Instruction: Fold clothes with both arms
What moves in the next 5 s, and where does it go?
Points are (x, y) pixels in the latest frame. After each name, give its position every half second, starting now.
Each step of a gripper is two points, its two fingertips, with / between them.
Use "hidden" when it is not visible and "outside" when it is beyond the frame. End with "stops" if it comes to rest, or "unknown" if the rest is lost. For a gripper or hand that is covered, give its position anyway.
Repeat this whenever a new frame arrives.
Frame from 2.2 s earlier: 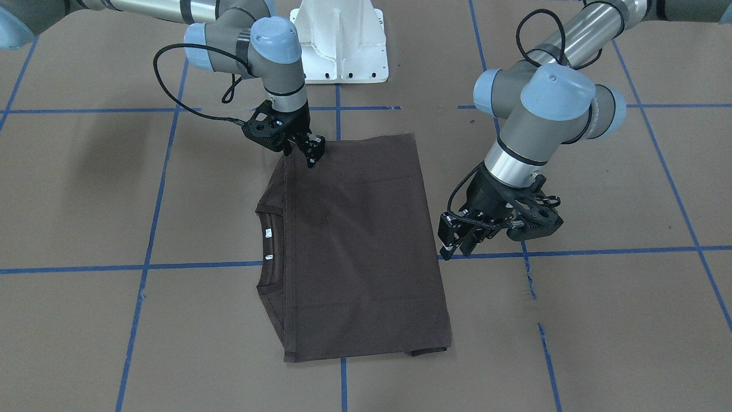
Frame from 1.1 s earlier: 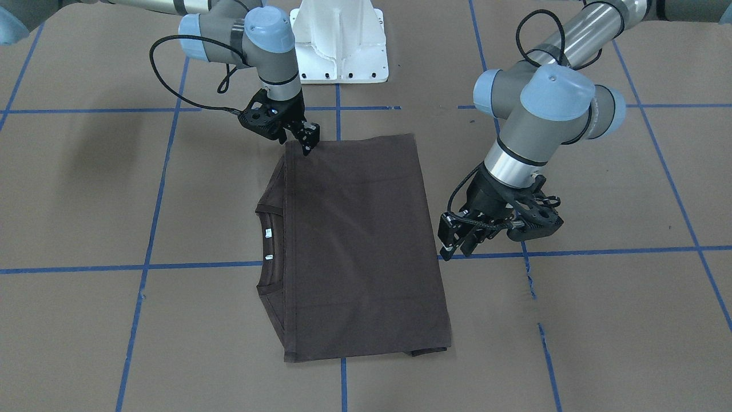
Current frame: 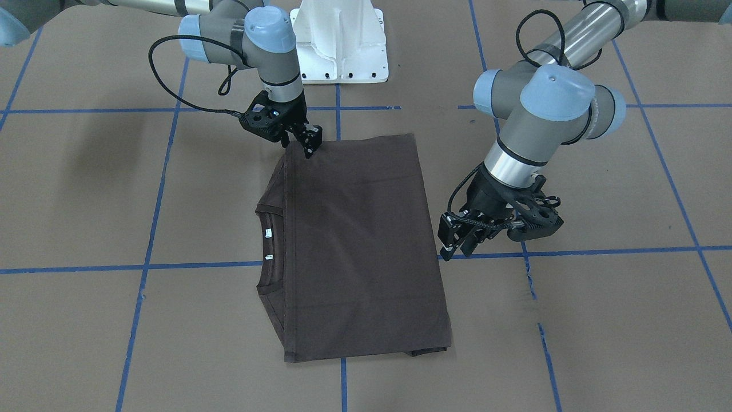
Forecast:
robot's left gripper: (463, 255)/(444, 258) (463, 255)/(444, 258) (464, 255)/(444, 258) (464, 254)/(444, 258) (464, 254)/(444, 258) (464, 252)/(445, 255) (454, 215)/(437, 219) (442, 172)/(425, 176) (424, 153)/(409, 157) (417, 143)/(402, 148) (420, 139)/(405, 144)
robot's right gripper: (309, 157)/(288, 147) (309, 158)/(287, 148) (307, 163)/(286, 153) (305, 164)/(286, 154) (297, 160)/(294, 158) (301, 155)/(299, 154) (302, 149)/(300, 148) stops

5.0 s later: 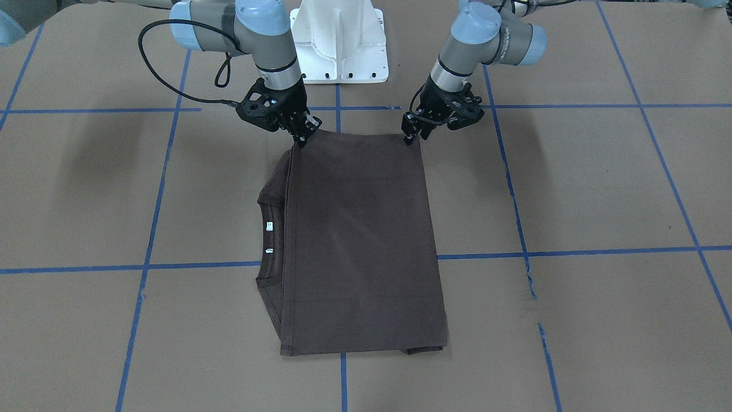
dark brown t-shirt: (353, 246) (353, 246) (352, 244) (342, 207) (337, 189) (338, 201) (338, 222) (336, 232) stops
robot's left gripper: (420, 139)/(405, 144) (417, 137)/(405, 141) (407, 135)/(407, 135) (402, 107)/(402, 107) (397, 75)/(396, 76) (399, 126)/(398, 126) (415, 202)/(414, 202) (462, 290)/(444, 296) (497, 275)/(460, 280) (624, 264)/(579, 254) outside/(714, 226)
robot's right gripper: (303, 146)/(301, 145) (303, 146)/(301, 145) (301, 145)/(299, 144) (294, 117)/(292, 117) (283, 101)/(281, 100) (282, 151)/(280, 150) (291, 223)/(288, 221) (281, 305)/(255, 289) (251, 315)/(215, 293) (111, 313)/(70, 303) outside

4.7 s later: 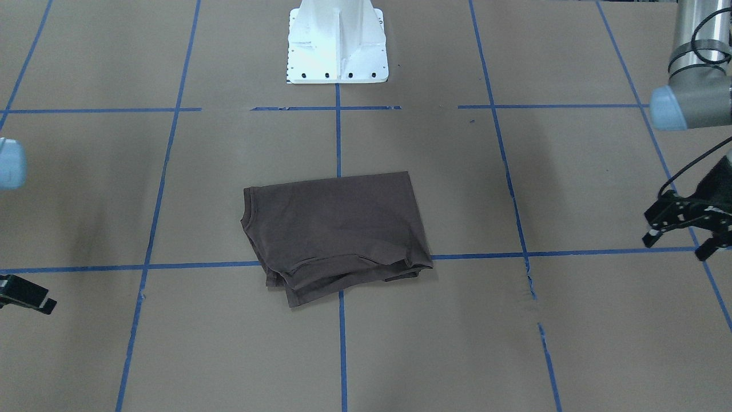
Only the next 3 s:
robot's left gripper: (683, 260)/(635, 247) outside outside outside outside outside outside
robot's right gripper: (59, 309)/(15, 303) outside outside outside outside outside outside

